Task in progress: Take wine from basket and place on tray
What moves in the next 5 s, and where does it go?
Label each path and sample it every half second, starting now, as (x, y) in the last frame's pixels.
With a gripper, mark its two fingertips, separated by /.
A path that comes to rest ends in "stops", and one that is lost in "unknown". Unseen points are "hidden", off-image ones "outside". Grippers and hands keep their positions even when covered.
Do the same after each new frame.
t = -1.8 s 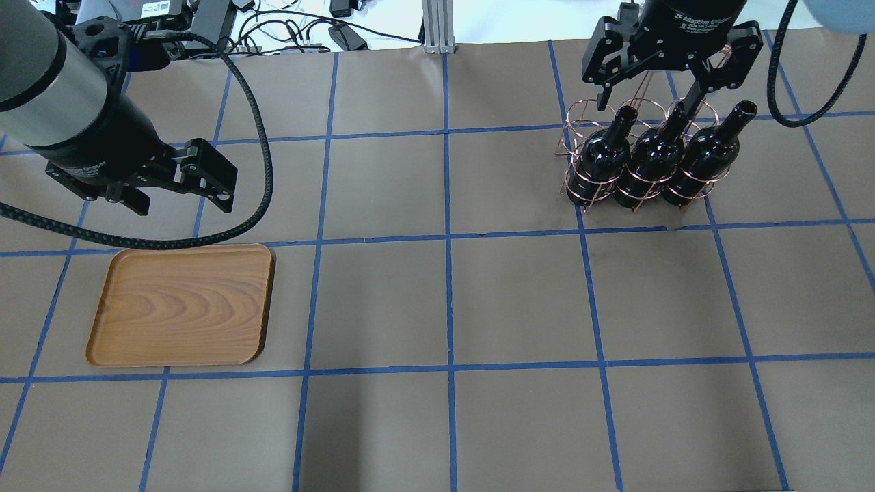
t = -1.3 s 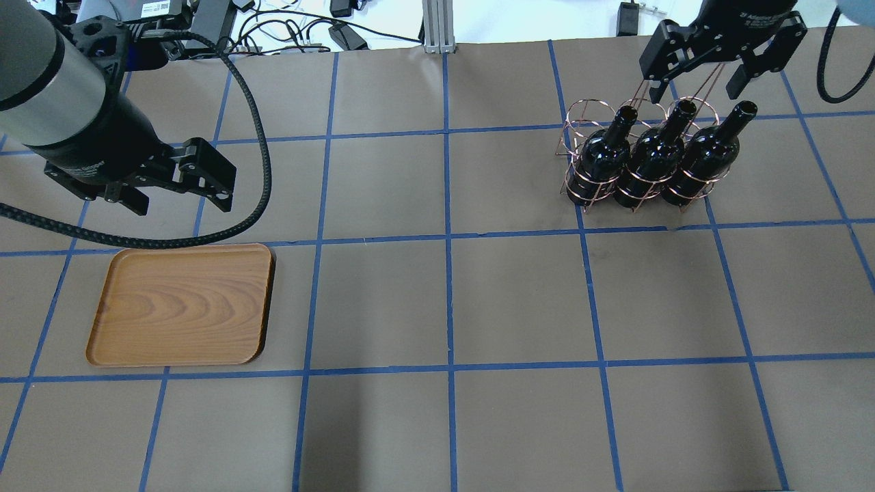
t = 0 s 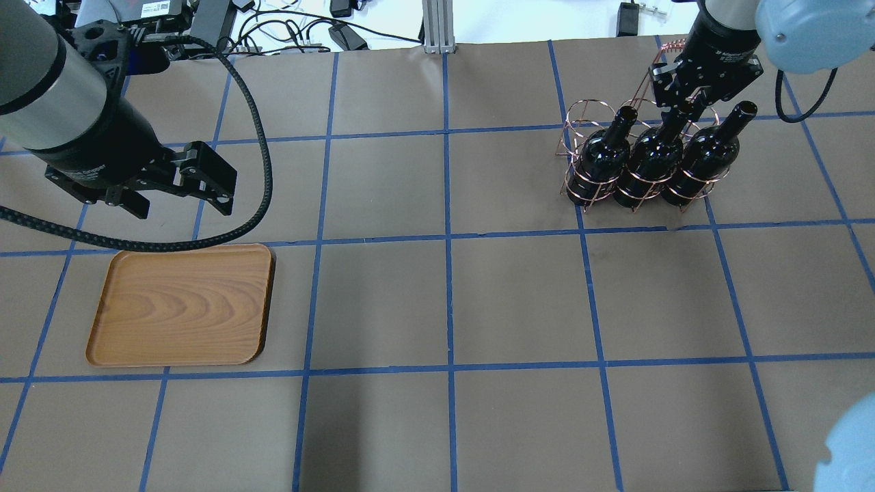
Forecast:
dark wine bottle: (654, 156) (663, 139) (693, 130) (634, 195) (492, 219) (422, 248) (406, 264) stops
robot's left gripper: (150, 211)/(227, 207) (149, 212)/(226, 208) (147, 212)/(224, 209) (144, 211)/(221, 208) (129, 209)/(206, 204) (123, 211)/(201, 205) (123, 212)/(201, 206) (124, 214)/(202, 208) (135, 215)/(210, 210) (202, 206)/(274, 204) (303, 210)/(371, 215)
robot's right gripper: (668, 116)/(696, 114) (684, 93)/(708, 91) (733, 44)/(763, 43) (648, 140)/(678, 142) (478, 173)/(502, 180) (397, 207)/(418, 216) (388, 220)/(410, 230) (375, 194)/(435, 217) (476, 129)/(549, 140) (583, 137)/(664, 132) (597, 147)/(679, 140)

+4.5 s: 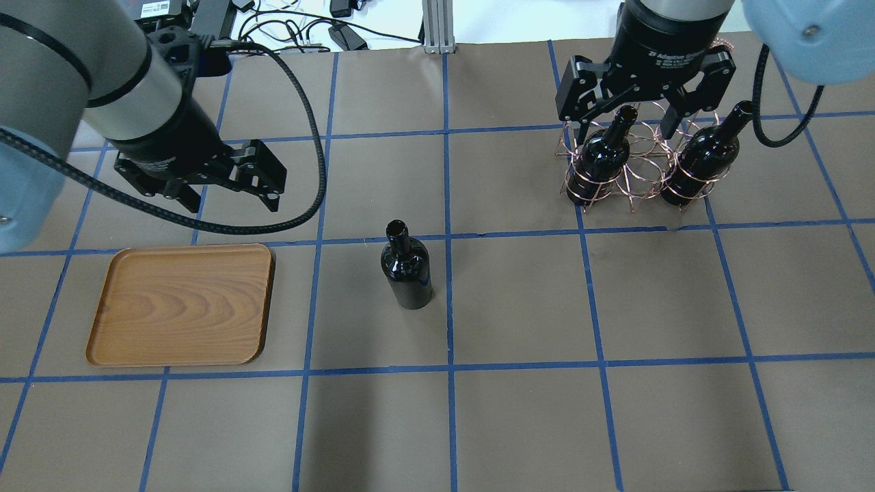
dark wine bottle: (406, 268) (406, 268) (406, 268) (406, 268) (406, 268) (407, 268) (392, 255) (368, 235) (287, 226) (199, 245) (143, 269)
robot's left gripper: (199, 206)/(271, 204) (300, 210)/(369, 215) (356, 222)/(421, 229) (368, 233)/(428, 240) (374, 244)/(423, 251) (384, 248)/(416, 252) (389, 245)/(410, 248) (345, 218)/(366, 222) (255, 198)/(275, 202) (152, 215)/(172, 220) (88, 243)/(107, 248)
robot's right gripper: (582, 136)/(663, 131) (597, 147)/(679, 140) (596, 144)/(677, 137) (589, 141)/(668, 132) (584, 135)/(662, 126) stops

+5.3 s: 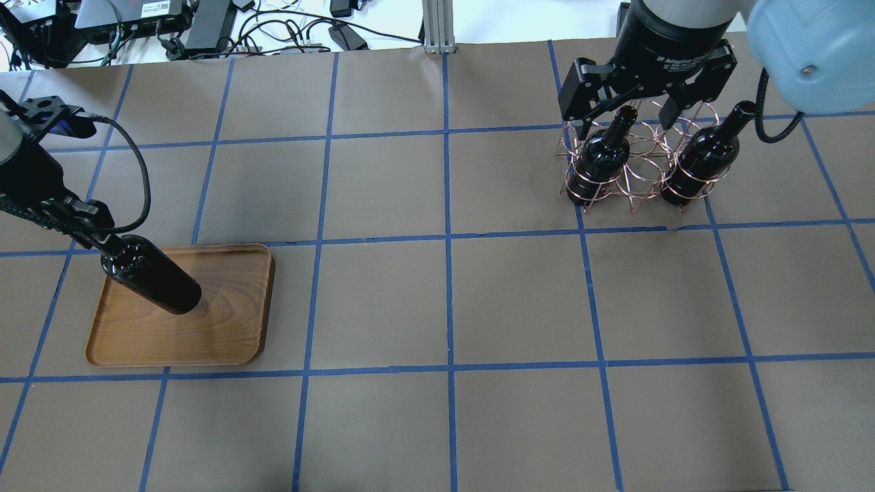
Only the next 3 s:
robot's left gripper: (92, 243)/(111, 247) (98, 241)/(115, 244) (98, 240)/(116, 244) (73, 241)/(113, 249) (55, 214)/(121, 216) (130, 199)/(204, 190) (180, 200)/(255, 197)

